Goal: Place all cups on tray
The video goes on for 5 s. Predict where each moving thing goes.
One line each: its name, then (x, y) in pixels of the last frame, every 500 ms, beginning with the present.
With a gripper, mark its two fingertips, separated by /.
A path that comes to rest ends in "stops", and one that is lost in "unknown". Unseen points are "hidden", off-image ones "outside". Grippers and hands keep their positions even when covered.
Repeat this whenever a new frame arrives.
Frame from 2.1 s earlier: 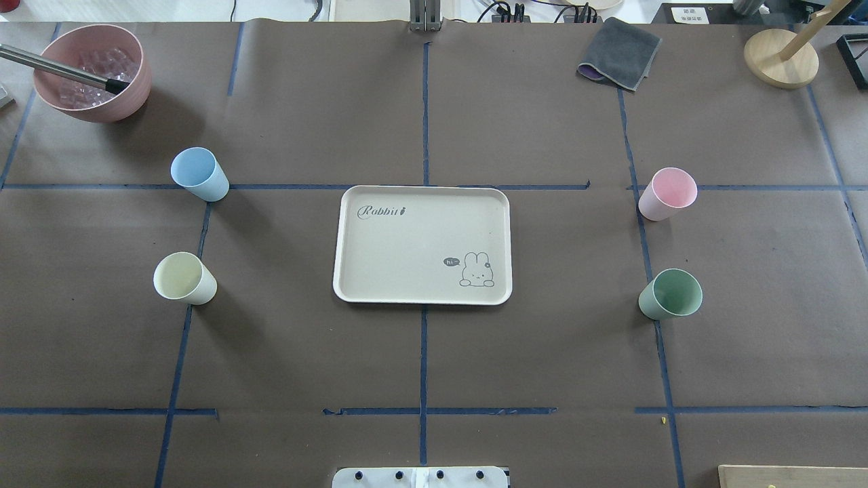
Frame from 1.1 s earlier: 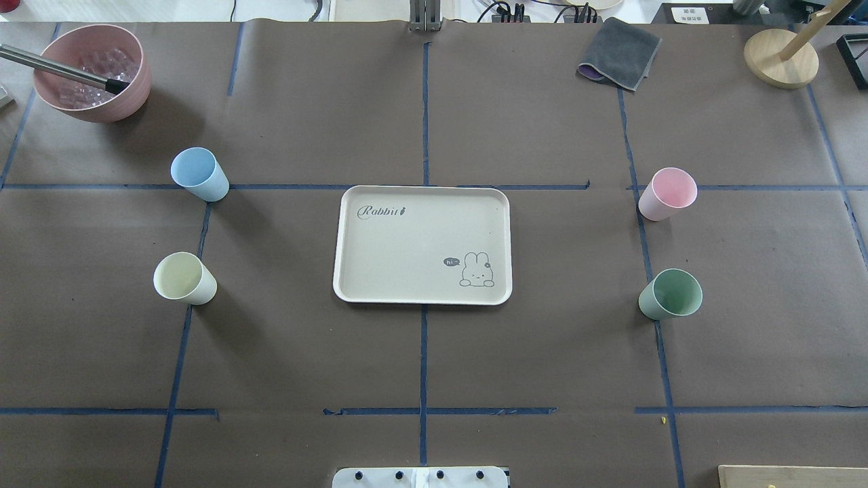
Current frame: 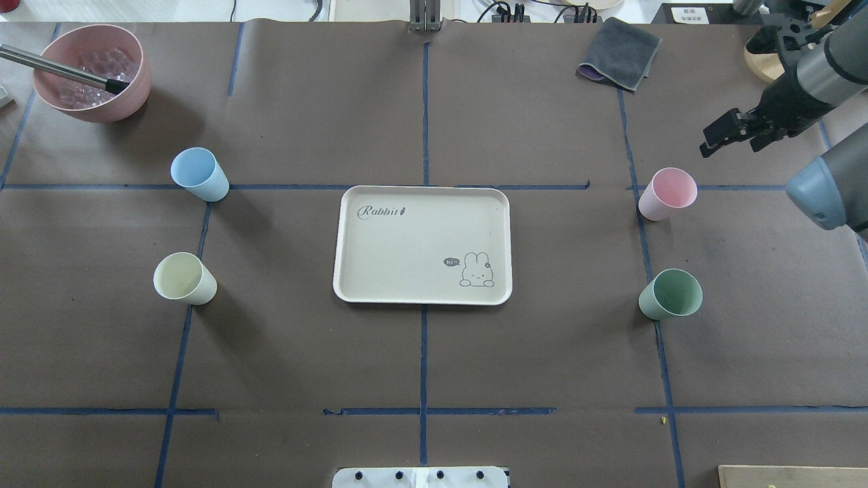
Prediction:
pink cup: (667, 194) (667, 194) (667, 194) (667, 194) (630, 178) (537, 184) (485, 197) (487, 205) stops
robot's left gripper: outside outside outside outside outside outside outside outside outside outside (13, 196)/(69, 197)
robot's right gripper: (706, 153)/(753, 148) (679, 170)/(725, 163) (669, 191)/(713, 181) (669, 195)/(687, 191) (647, 177)/(649, 176) (550, 190)/(552, 190) (501, 204)/(502, 205) (500, 210)/(509, 213) (502, 185)/(543, 195) (590, 159)/(639, 162) (719, 167)/(763, 158)

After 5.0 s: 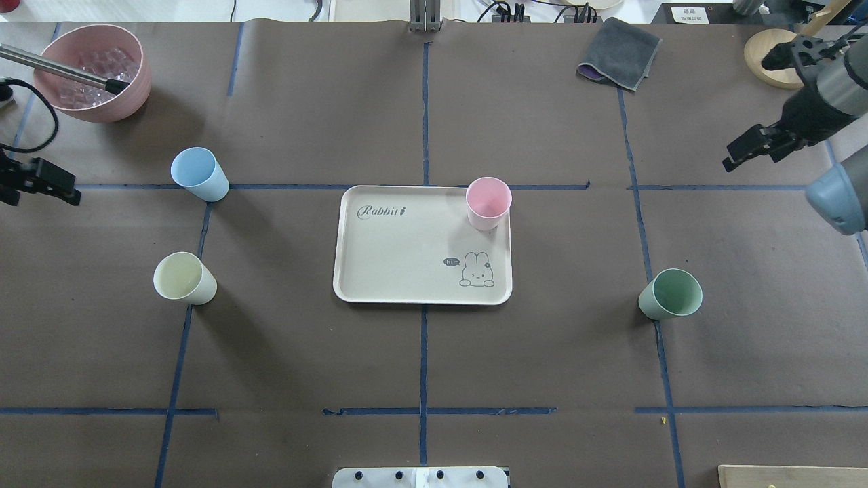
pale yellow cup: (184, 278) (184, 278) (184, 278) (184, 278) (192, 276) (247, 266) (325, 257) (354, 263) stops
robot's left gripper: (15, 197)/(72, 198) (103, 253)/(159, 246) (130, 285)/(185, 277) (142, 293)/(184, 285) (169, 292)/(173, 291) (215, 271)/(216, 270) (315, 266)/(316, 265) (340, 275)/(342, 274) (331, 280)/(351, 272) (255, 275)/(311, 258) (189, 267)/(249, 259)
robot's right gripper: (721, 167)/(765, 158) (770, 183)/(812, 170) (771, 183)/(814, 170) (771, 183)/(814, 171) (772, 183)/(814, 171) (772, 183)/(814, 171) (771, 183)/(814, 170) (771, 182)/(814, 170) (770, 180)/(814, 169) (752, 182)/(799, 176) (711, 229)/(762, 229)

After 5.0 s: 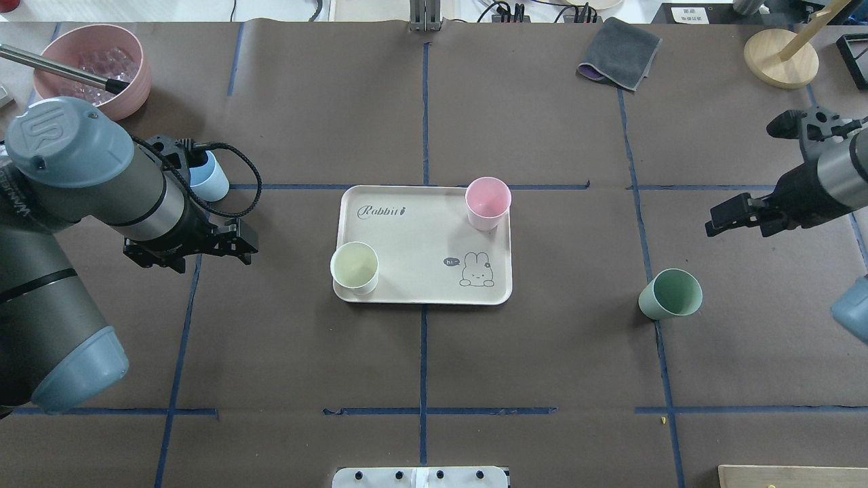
green cup: (670, 294) (670, 294) (668, 294) (622, 284) (577, 274) (538, 267) (518, 268) (497, 270) stops
robot's left gripper: (188, 267)/(248, 259) (183, 266)/(243, 259) (183, 267)/(243, 259) (183, 267)/(243, 259) (182, 267)/(242, 260) (183, 268)/(243, 260) (183, 268)/(243, 260) (183, 267)/(243, 260) (181, 264)/(241, 257) (158, 237)/(219, 233) (107, 196)/(167, 196)
robot's right gripper: (710, 230)/(761, 230) (683, 277)/(734, 277) (677, 302)/(725, 301) (671, 301)/(691, 300) (631, 281)/(633, 281) (540, 272)/(542, 273) (507, 272)/(508, 273) (497, 263)/(521, 271) (512, 227)/(566, 240) (614, 201)/(668, 206) (760, 194)/(812, 186)

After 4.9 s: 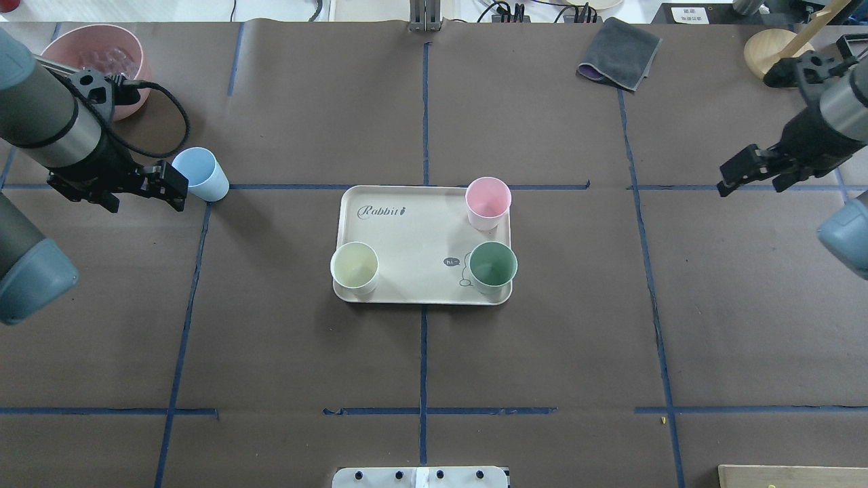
blue cup: (199, 174) (199, 174) (199, 174) (199, 174) (199, 174) (199, 174) (224, 164) (288, 167) (346, 186) (356, 197) (357, 199)
robot's left gripper: (120, 207)/(180, 206) (81, 172)/(141, 172) (92, 147)/(146, 144) (129, 160)/(180, 152) (146, 180)/(194, 172) (167, 184)/(194, 180) (197, 172)/(199, 172) (270, 175)/(272, 175) (330, 196)/(332, 196) (333, 213)/(354, 203) (292, 215)/(339, 197)
robot's right gripper: (722, 193)/(774, 188) (858, 202)/outside outside stops

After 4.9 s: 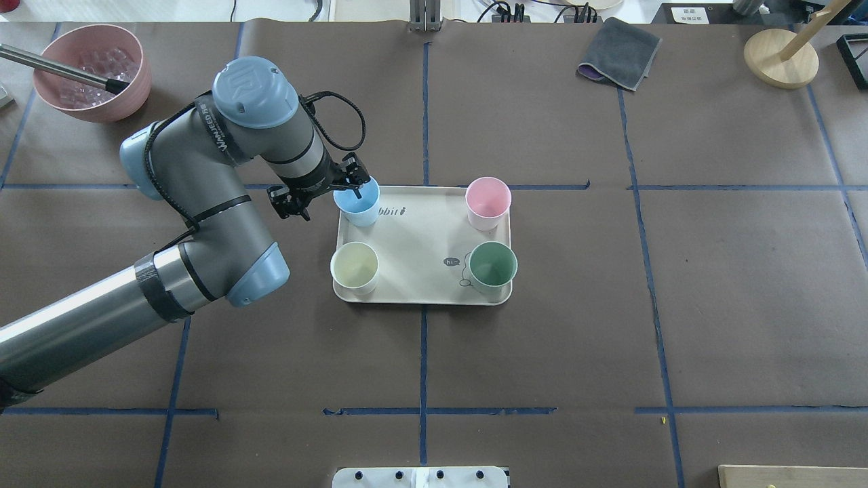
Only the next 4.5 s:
robot's left gripper: (309, 216)/(354, 197) (209, 201)/(263, 191) (16, 169)/(71, 176) outside outside outside outside outside outside outside

